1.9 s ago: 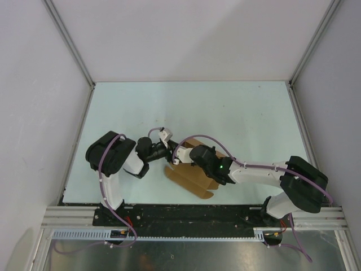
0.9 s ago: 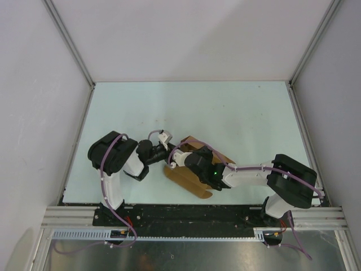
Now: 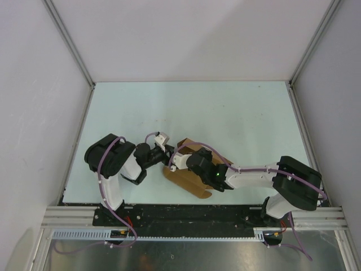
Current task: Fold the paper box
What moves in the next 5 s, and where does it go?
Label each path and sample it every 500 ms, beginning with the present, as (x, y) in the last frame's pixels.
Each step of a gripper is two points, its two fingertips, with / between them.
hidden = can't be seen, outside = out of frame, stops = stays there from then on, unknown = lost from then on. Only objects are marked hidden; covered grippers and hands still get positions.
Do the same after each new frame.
robot's left gripper: (175, 148)/(183, 155) (172, 146)/(183, 156) (178, 148)/(186, 157) (180, 150)/(185, 156) (181, 150)/(187, 157) stops
robot's right gripper: (202, 149)/(202, 149) (201, 150)/(201, 150) (199, 151)/(199, 151) (199, 151)/(199, 151) (199, 150)/(199, 150) (199, 150)/(199, 150) (199, 151)/(199, 151) (199, 152)/(199, 152) (199, 153)/(199, 153) (198, 156)/(198, 156) (198, 158)/(198, 157)

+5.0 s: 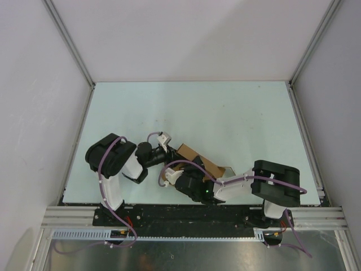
robot's left gripper: (181, 153)/(186, 157) (183, 153)/(185, 154) (184, 152)/(186, 153) (184, 152)/(185, 153) (185, 152)/(186, 153) (186, 152)/(186, 153) (187, 154)/(187, 154) (188, 152)/(188, 152) (189, 150)/(190, 152) (189, 149)/(191, 150) (184, 153)/(187, 155)
robot's right gripper: (198, 158)/(198, 157) (198, 159)/(198, 158) (198, 161)/(199, 158) (197, 165)/(198, 158) (193, 169)/(196, 156) (190, 172)/(195, 157) (189, 155)/(198, 143) (191, 148)/(193, 146) (188, 148)/(189, 147) stops

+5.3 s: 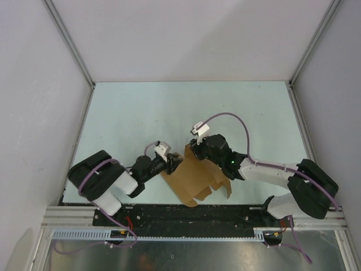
brown cardboard box: (195, 175) (195, 174) (195, 174) (195, 174) (195, 174) (192, 171) (190, 166) (188, 162) (184, 164) (184, 168) (184, 168)
robot's left gripper: (179, 155)/(183, 158) (174, 149)/(180, 152) (167, 153)/(176, 156) (165, 153)/(174, 156) (164, 153)/(174, 156) (164, 153)/(174, 156) (159, 150)/(169, 152) (155, 150)/(165, 153) (155, 151)/(165, 154) (156, 152)/(165, 155) (156, 143)/(166, 147)
robot's right gripper: (190, 147)/(194, 144) (205, 145)/(216, 141) (226, 170)/(240, 171) (232, 180)/(241, 182) (228, 182)/(235, 183) (230, 181)/(230, 181) (227, 160)/(228, 160) (221, 148)/(221, 148) (217, 146)/(217, 146) (211, 141)/(211, 141) (209, 141)/(212, 136)

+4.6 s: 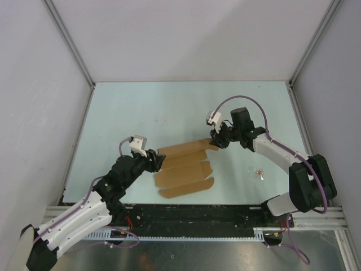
robot's left gripper: (155, 152)/(165, 155) (161, 136)/(171, 140) (177, 139)/(183, 143) (180, 145)/(185, 148) (181, 145)/(185, 147) stops
robot's right gripper: (210, 143)/(211, 140) (209, 136)/(213, 132) (210, 143)/(215, 142) (208, 159)/(211, 159) (206, 162)/(207, 162) (206, 161)/(208, 162) (210, 156)/(211, 157) (209, 154)/(209, 154) (207, 153)/(207, 153) (203, 153)/(203, 153) (199, 154)/(199, 154)

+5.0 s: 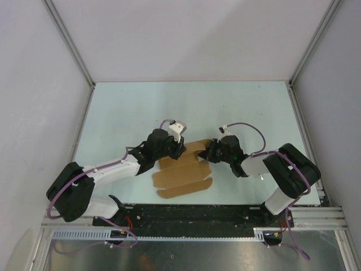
robot's left gripper: (183, 146)/(186, 148) (183, 146)/(186, 148) (183, 146)/(186, 148) (181, 145)/(184, 147) (178, 145)/(180, 146) (174, 148)/(176, 149) stops
robot's right gripper: (198, 154)/(198, 154) (194, 156)/(194, 156) (192, 156)/(192, 156) (201, 151)/(201, 151) (209, 147)/(209, 147) (201, 143)/(201, 143) (199, 147)/(199, 147) (195, 148)/(195, 148) (193, 149)/(193, 149) (201, 149)/(201, 149) (200, 151)/(200, 151)

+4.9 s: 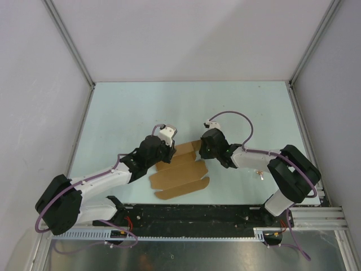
robot's right gripper: (200, 152)/(200, 152) (196, 151)/(196, 151) (193, 153)/(193, 153) (192, 155)/(192, 155) (194, 153)/(195, 153) (207, 143)/(213, 143) (206, 141)/(216, 135) (206, 140)/(212, 134) (205, 141)/(210, 136) (206, 143)/(208, 141) (205, 143)/(205, 143)

